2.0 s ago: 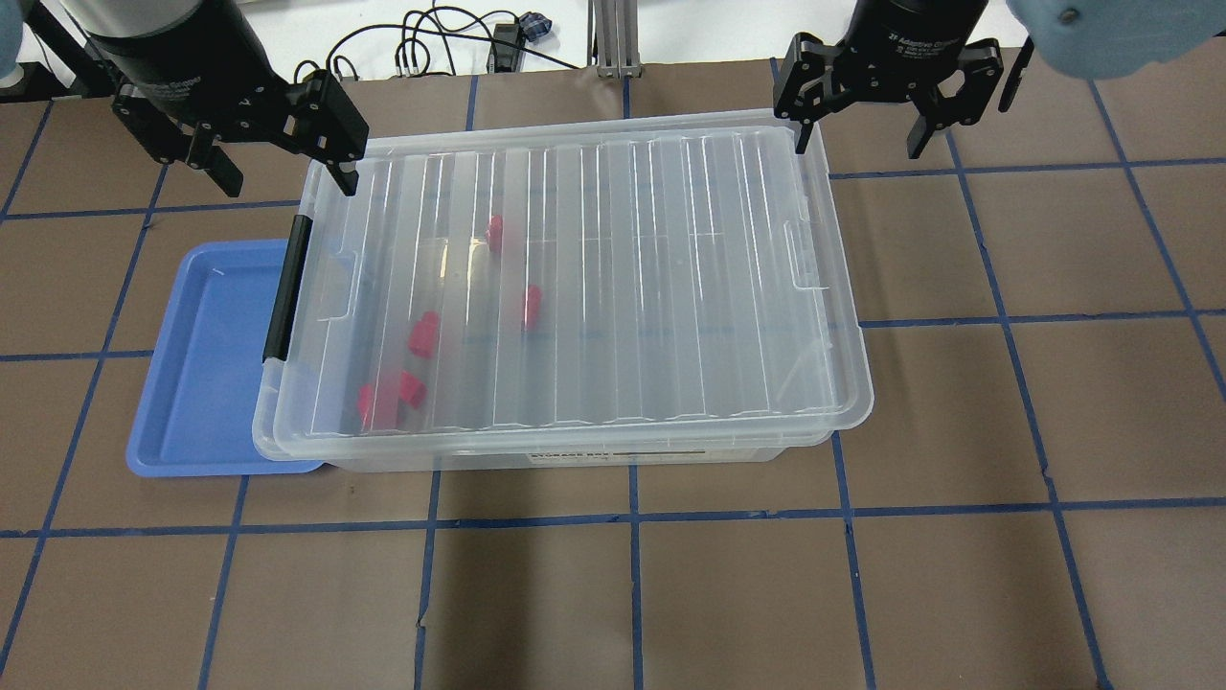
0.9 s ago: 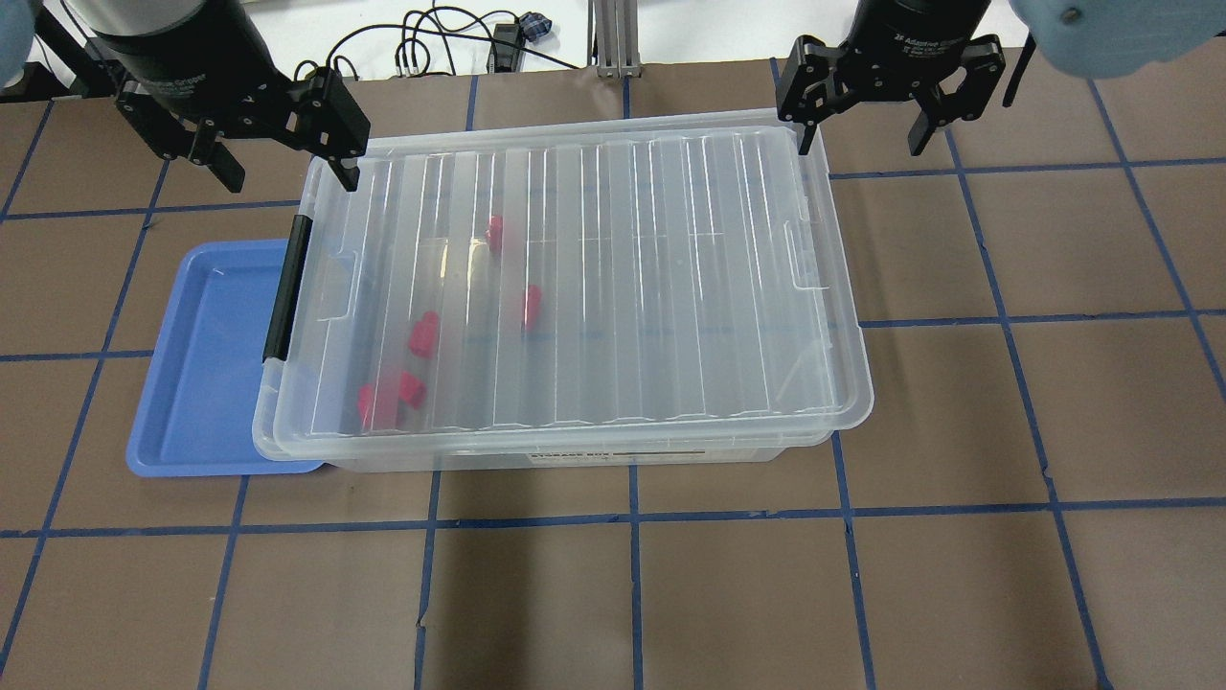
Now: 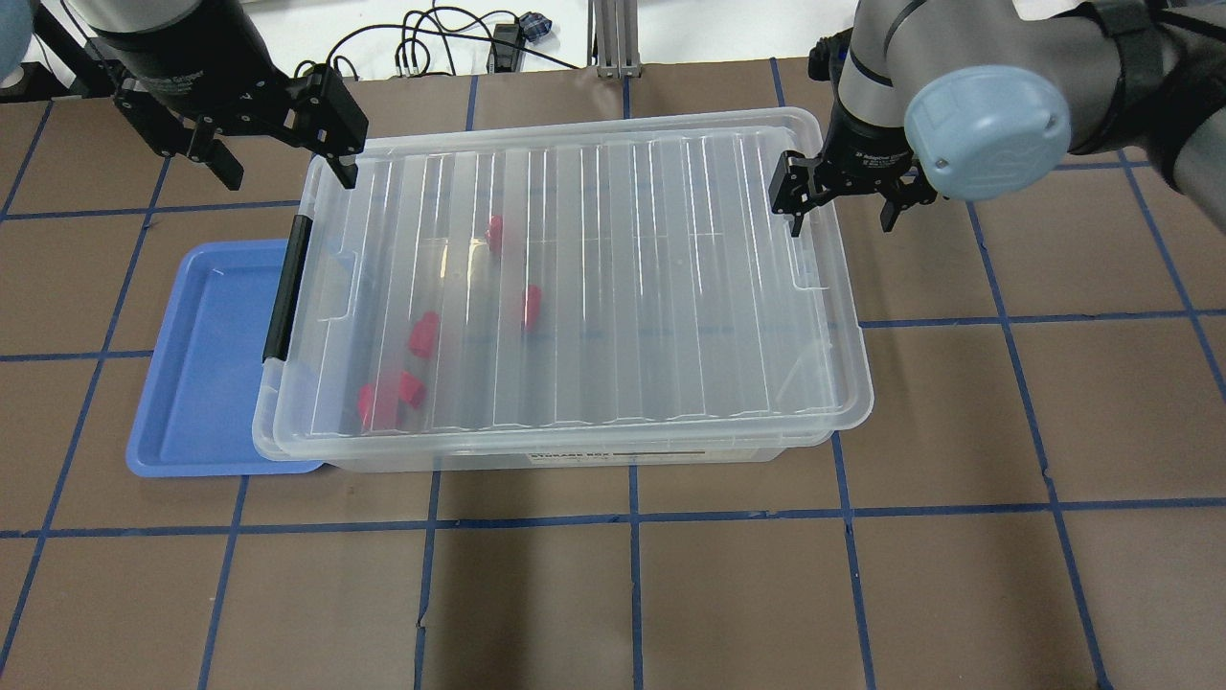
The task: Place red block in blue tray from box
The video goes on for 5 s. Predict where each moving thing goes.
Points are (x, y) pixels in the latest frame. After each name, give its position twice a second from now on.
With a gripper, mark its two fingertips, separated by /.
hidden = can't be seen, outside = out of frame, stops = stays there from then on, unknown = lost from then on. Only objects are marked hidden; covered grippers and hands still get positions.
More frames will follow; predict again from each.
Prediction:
clear plastic box lid: (563, 280) (572, 278) (627, 275) (690, 272) (753, 268) stops
robot's left gripper: (244, 181)/(350, 180) (243, 185)/(348, 183) (243, 186)/(348, 184) (244, 184)/(349, 182) (244, 184)/(349, 181) (244, 184)/(349, 181) (246, 188)/(351, 186) (250, 196)/(352, 196) (310, 245)/(395, 249) (348, 283)/(422, 283) (372, 314)/(440, 315)
robot's right gripper: (797, 226)/(882, 222) (827, 248)/(911, 238) (877, 239)/(964, 224) (973, 225)/(1065, 210) (1016, 220)/(1110, 205) (980, 186)/(1076, 175) (901, 144)/(1005, 143) (870, 153)/(976, 153) (882, 155)/(989, 152) stops

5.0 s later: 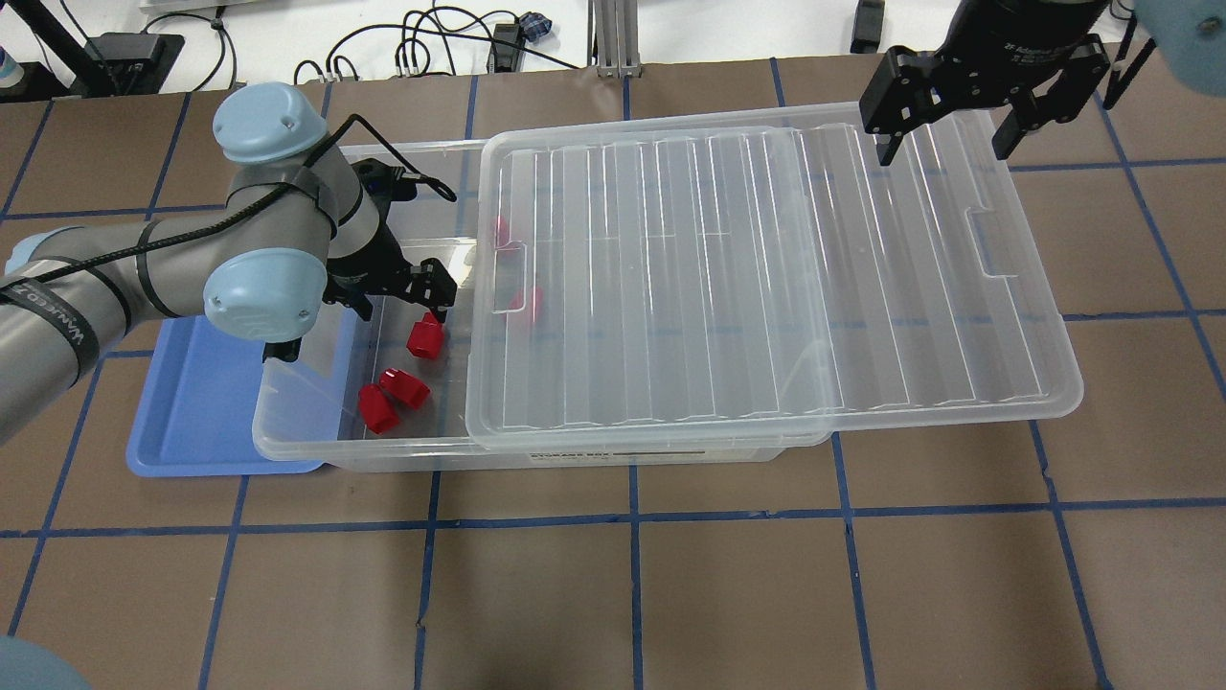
red block: (425, 335) (425, 335) (425, 334) (412, 324) (334, 282) (256, 240) (206, 253) (218, 312) (238, 339) stops
robot's left gripper: (372, 314)/(440, 315) (384, 336)/(450, 338) (396, 347)/(453, 348) (412, 334)/(436, 335) (382, 275)/(408, 275) (270, 221)/(301, 222) (180, 264)/(207, 265) (205, 324)/(227, 326) (209, 329)/(244, 331) (181, 247)/(253, 254) (267, 197)/(360, 204)
robot's right gripper: (886, 156)/(993, 151) (882, 155)/(988, 151) (880, 154)/(987, 150) (881, 153)/(987, 150) (881, 154)/(987, 150) (886, 155)/(991, 152) (979, 154)/(1085, 151) (1089, 216)/(1187, 214) (1086, 264)/(1176, 261) (1062, 269)/(1148, 268) (1022, 265)/(1106, 266)

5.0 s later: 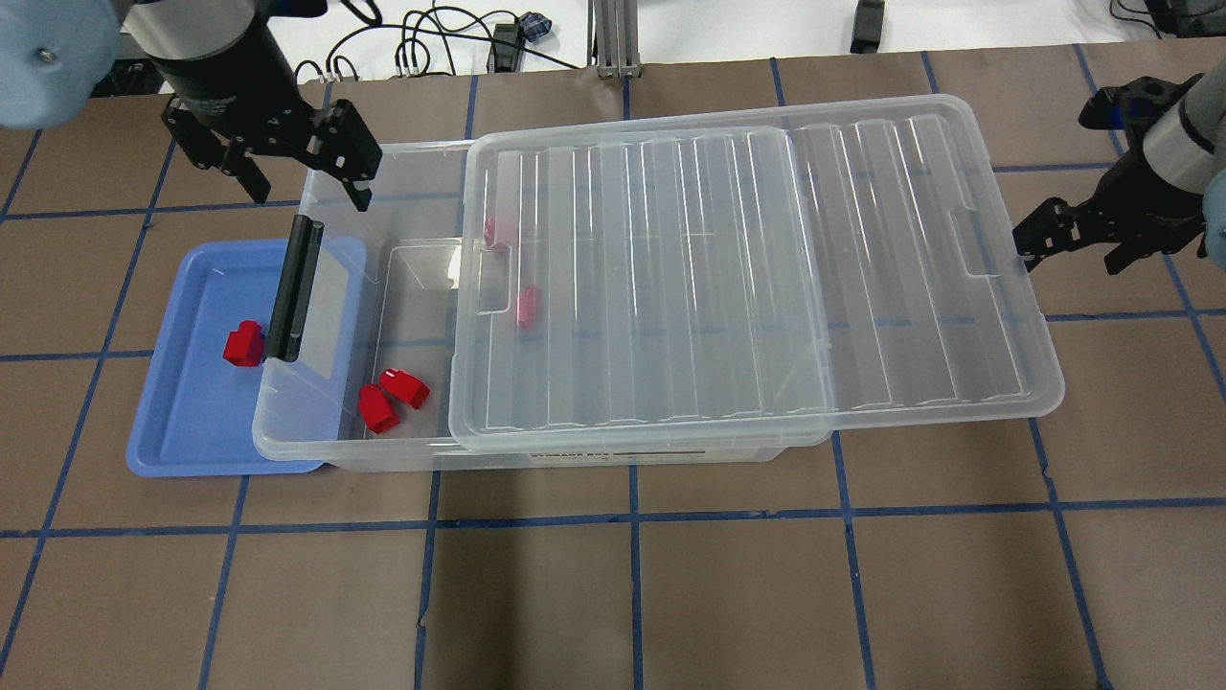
clear plastic box lid: (736, 268) (650, 273) (612, 276) (581, 278) stops
robot's left gripper: (267, 197)/(360, 204) (282, 219)/(386, 214) (260, 215)/(363, 201) (265, 202)/(371, 195) (261, 201)/(367, 191) (253, 207)/(356, 194) (251, 211)/(355, 200) (256, 220)/(358, 210) (261, 222)/(362, 216) stops
robot's right gripper: (1022, 265)/(1106, 266) (935, 259)/(1018, 266) (864, 254)/(946, 259) (869, 231)/(955, 234) (849, 164)/(951, 168) (797, 159)/(902, 165) stops

